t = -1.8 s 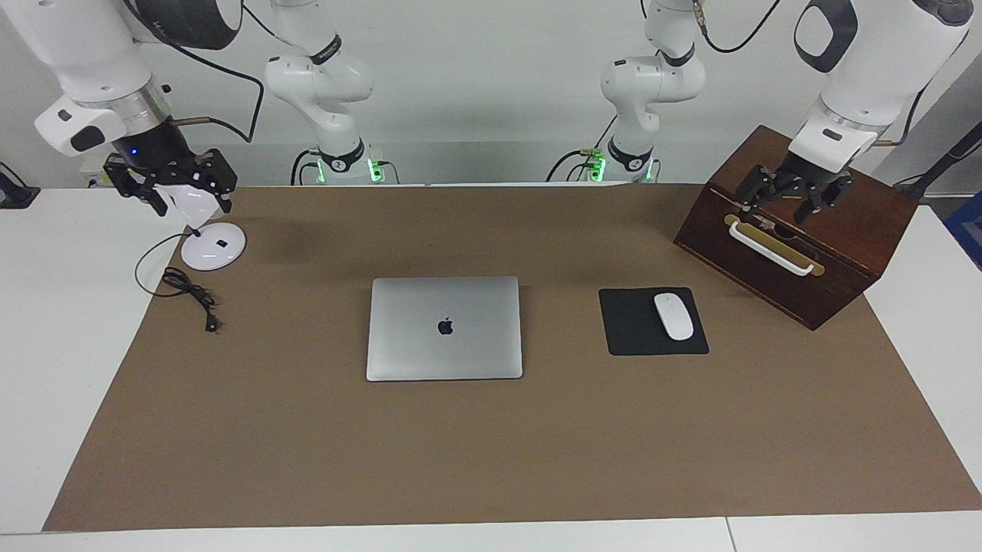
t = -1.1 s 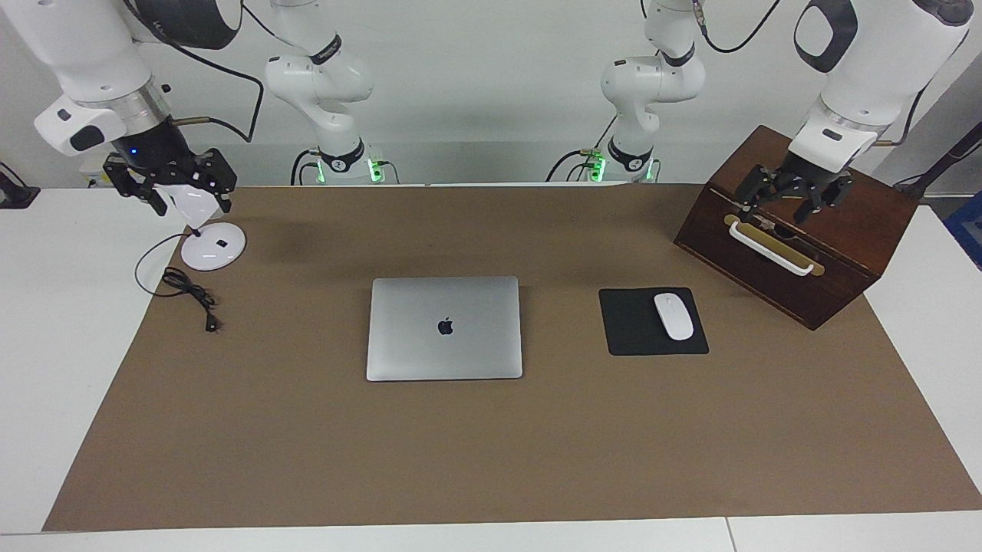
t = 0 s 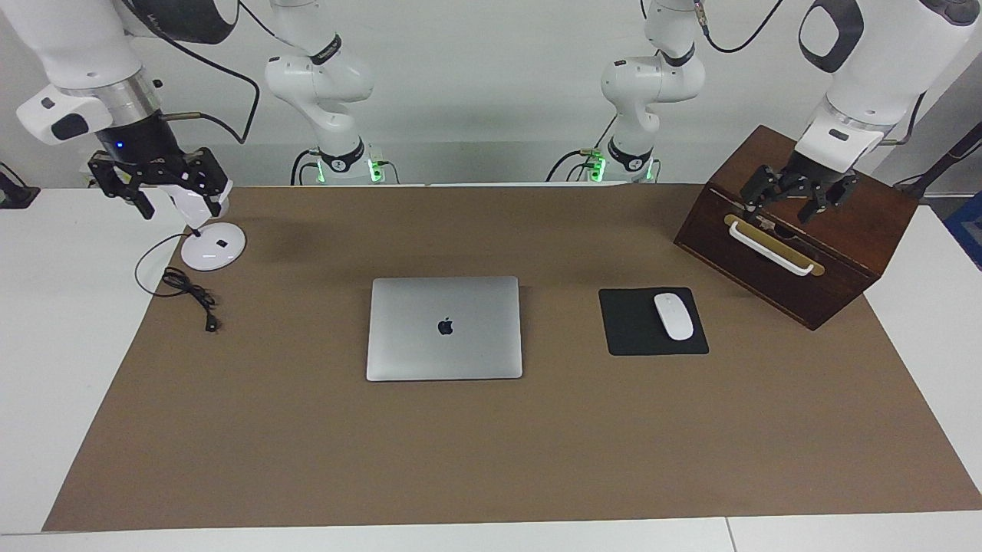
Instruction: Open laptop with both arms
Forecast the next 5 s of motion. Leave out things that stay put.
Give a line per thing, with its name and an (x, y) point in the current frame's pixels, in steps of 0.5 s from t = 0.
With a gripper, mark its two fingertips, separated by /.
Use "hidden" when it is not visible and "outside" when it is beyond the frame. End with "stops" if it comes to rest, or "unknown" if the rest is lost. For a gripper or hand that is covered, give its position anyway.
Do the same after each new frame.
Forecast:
robot's left gripper: (750, 218)/(801, 218) (752, 218)/(803, 217) (756, 221)/(807, 220) (774, 230)/(793, 229) (773, 245)/(774, 245) (710, 264)/(710, 264) (665, 268)/(666, 268) (622, 263)/(622, 263) (582, 269)/(582, 270) (552, 278)/(552, 278) (533, 282)/(533, 283)
robot's right gripper: (152, 215)/(214, 212) (152, 248)/(220, 243) (180, 293)/(246, 281) (251, 322)/(305, 308) (343, 305)/(381, 303) (397, 272)/(428, 280) (406, 260)/(434, 271) (410, 259)/(437, 269) (410, 267)/(436, 275) (425, 260)/(449, 268) (426, 255)/(450, 263)

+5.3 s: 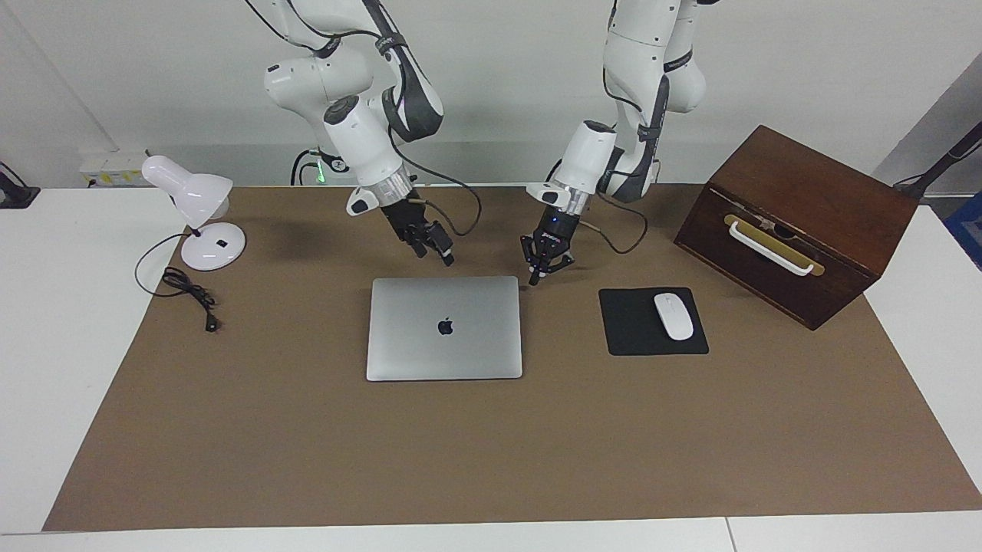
robot's left gripper: (532, 286)/(533, 286) (529, 294)/(529, 294) (524, 302)/(524, 303) (521, 307)/(522, 307) (520, 310)/(521, 311) (521, 310)/(521, 310) (520, 307)/(521, 307) (518, 299)/(518, 300) (516, 297)/(516, 297) stops
robot's right gripper: (424, 256)/(449, 264) (418, 262)/(444, 269) (413, 268)/(439, 275) (415, 273)/(442, 281) stops

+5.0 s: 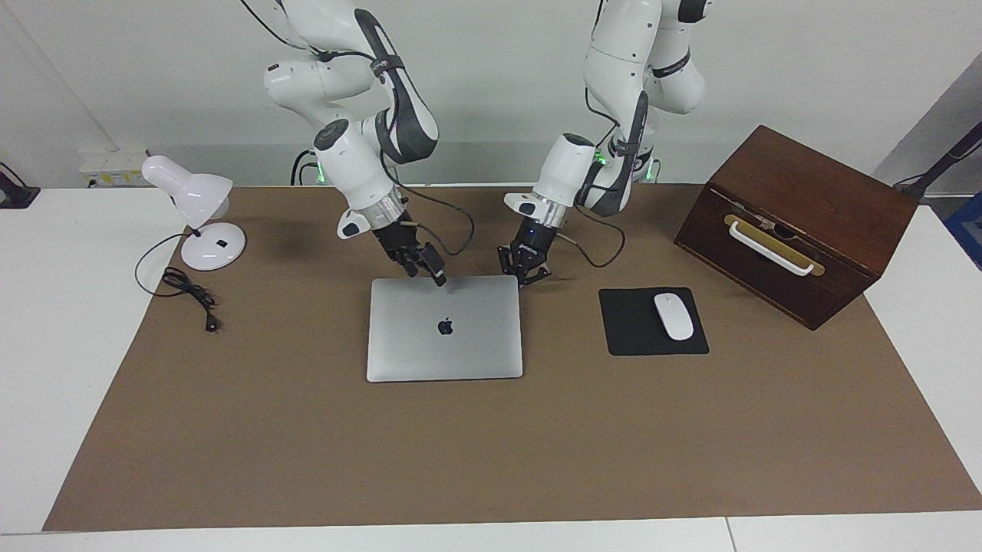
robot's left gripper: (508, 297)/(509, 297) (508, 300)/(508, 300) (507, 300)/(508, 300) (507, 300)/(508, 300) (507, 300)/(508, 300) (507, 300)/(508, 300) (507, 300)/(508, 300) (507, 300)/(508, 300) (507, 300)/(508, 300) (512, 299)/(512, 299) (551, 275)/(551, 276)
robot's right gripper: (415, 276)/(441, 283) (416, 276)/(442, 283) (418, 275)/(444, 282) (422, 293)/(448, 300) (422, 304)/(449, 310) (418, 322)/(446, 328) (411, 335)/(442, 338) (408, 340)/(440, 342) (425, 306)/(457, 308) (362, 270)/(400, 261) (259, 272)/(316, 269)

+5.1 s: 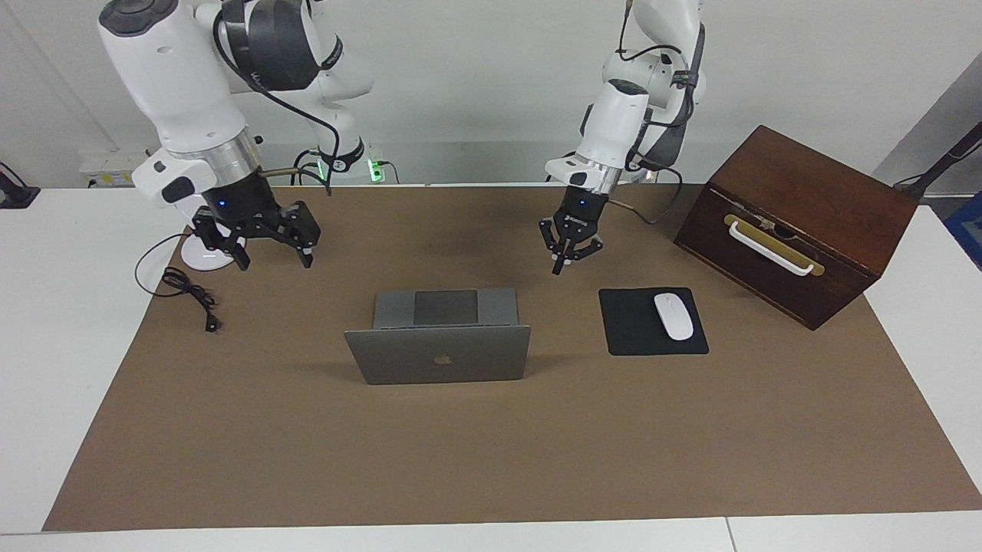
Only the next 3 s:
robot's left gripper: (557, 274)/(557, 274) (631, 247)/(631, 247) (689, 221)/(710, 226) (725, 209)/(775, 215) (754, 202)/(806, 206) (746, 222)/(797, 225) (744, 219)/(794, 221)
robot's right gripper: (250, 267)/(308, 264) (224, 237)/(279, 237) (181, 227)/(238, 229) (184, 232)/(242, 233) (185, 228)/(243, 230) (185, 225)/(242, 227) (184, 219)/(242, 221)

